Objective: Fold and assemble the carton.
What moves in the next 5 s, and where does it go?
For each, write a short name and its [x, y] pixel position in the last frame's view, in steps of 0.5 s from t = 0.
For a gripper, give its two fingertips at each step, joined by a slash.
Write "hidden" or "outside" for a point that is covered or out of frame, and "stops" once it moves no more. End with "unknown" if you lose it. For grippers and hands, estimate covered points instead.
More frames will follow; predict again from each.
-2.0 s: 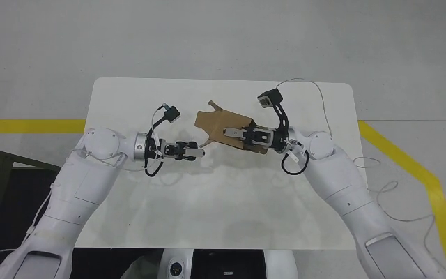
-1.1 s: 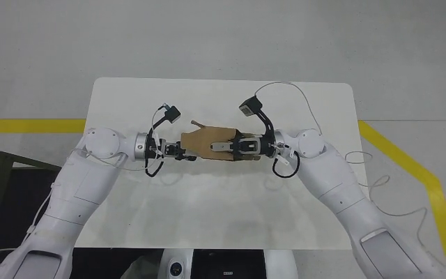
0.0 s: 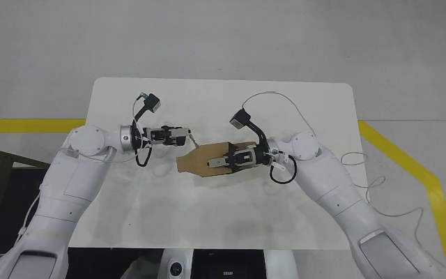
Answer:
brown cardboard carton: [215, 159] [217, 147] [215, 148] [216, 147] [220, 146] [224, 144] [223, 146] stops
robot's left gripper: [185, 137]/[189, 131] [189, 144]/[194, 141] [193, 146]/[198, 144] [190, 144]/[195, 140] [188, 138]/[191, 134] [186, 142]/[191, 137] [188, 145]/[194, 140] [192, 149]/[197, 146] [195, 152]/[200, 149] stops
robot's right gripper: [207, 164]/[207, 164] [209, 151]/[209, 151] [207, 153]/[207, 153] [210, 150]/[210, 150] [222, 144]/[222, 144] [215, 148]/[215, 148] [211, 150]/[211, 150] [207, 151]/[207, 151] [203, 152]/[203, 152] stops

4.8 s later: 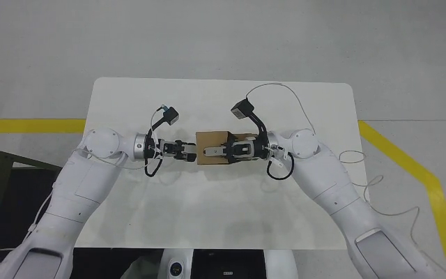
brown cardboard carton: [220, 147] [222, 147] [226, 147] [228, 152] [228, 155] [227, 154] [227, 154] [225, 154] [222, 152] [219, 148] [219, 147]
robot's left gripper: [197, 153]/[202, 150] [197, 154]/[202, 150] [189, 146]/[193, 141] [186, 143]/[193, 142] [184, 141]/[193, 143] [181, 142]/[195, 151] [181, 139]/[194, 149] [181, 141]/[195, 151] [183, 139]/[196, 152] [181, 140]/[195, 154] [180, 140]/[194, 150]
robot's right gripper: [204, 152]/[204, 152] [203, 152]/[203, 152] [211, 150]/[211, 150] [212, 155]/[212, 155] [217, 151]/[221, 159] [219, 152]/[221, 157] [225, 150]/[228, 153] [223, 153]/[224, 154] [222, 151]/[222, 151] [220, 147]/[220, 147] [219, 145]/[219, 145]

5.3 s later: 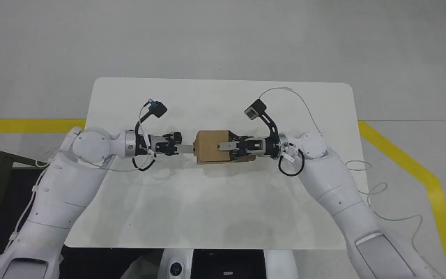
brown cardboard carton: [220, 146] [218, 148] [216, 149] [216, 149] [223, 151] [225, 151] [226, 152] [226, 152] [233, 151] [237, 153] [239, 153]
robot's left gripper: [181, 141]/[194, 150] [185, 142]/[197, 151] [187, 144]/[198, 154] [189, 145]/[200, 153] [182, 138]/[194, 148] [179, 122]/[192, 145] [180, 121]/[194, 147] [181, 118]/[196, 152] [196, 129]/[205, 170] [207, 129]/[214, 171] [216, 131]/[221, 173]
robot's right gripper: [218, 147]/[218, 147] [213, 150]/[213, 150] [212, 149]/[212, 149] [212, 148]/[212, 148] [217, 149]/[217, 149] [218, 149]/[218, 150] [220, 147]/[222, 151] [225, 149]/[227, 153] [233, 150]/[235, 152] [235, 151]/[239, 154] [243, 150]/[247, 152]

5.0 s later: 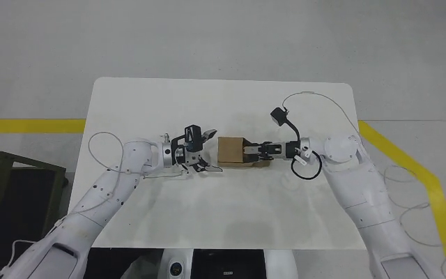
robot's left gripper: [216, 131]/[221, 173] [222, 132]/[228, 173] stops
robot's right gripper: [243, 150]/[247, 152] [256, 160]/[256, 160] [253, 165]/[253, 165] [243, 158]/[243, 158] [242, 156]/[242, 156] [255, 150]/[255, 150] [245, 151]/[245, 151] [239, 153]/[239, 153] [238, 154]/[239, 154] [257, 148]/[258, 149] [265, 145]/[272, 148]

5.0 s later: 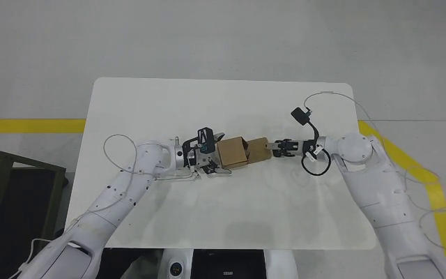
brown cardboard carton: [242, 152] [242, 152] [238, 152] [235, 153] [233, 153] stops
robot's right gripper: [265, 145]/[272, 148] [259, 146]/[266, 149] [249, 146]/[255, 148] [242, 150]/[246, 151] [241, 148]/[244, 151] [240, 150]/[243, 152] [244, 149]/[247, 151] [241, 150]/[243, 151] [237, 151]/[240, 153] [242, 148]/[246, 150] [246, 150]/[246, 150]

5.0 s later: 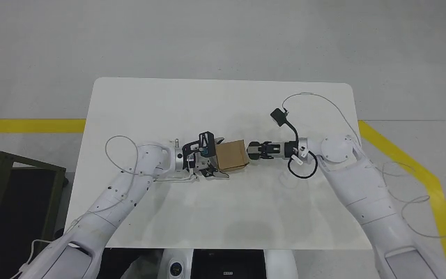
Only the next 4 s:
robot's left gripper: [223, 138]/[228, 178] [223, 138]/[228, 178] [216, 134]/[222, 174] [199, 127]/[208, 166] [173, 104]/[190, 141] [153, 82]/[176, 117] [149, 77]/[172, 110] stops
robot's right gripper: [246, 150]/[246, 150] [240, 153]/[240, 153] [246, 148]/[246, 148] [254, 140]/[260, 138] [267, 135]/[272, 118] [279, 122]/[296, 98] [288, 110]/[315, 83] stops

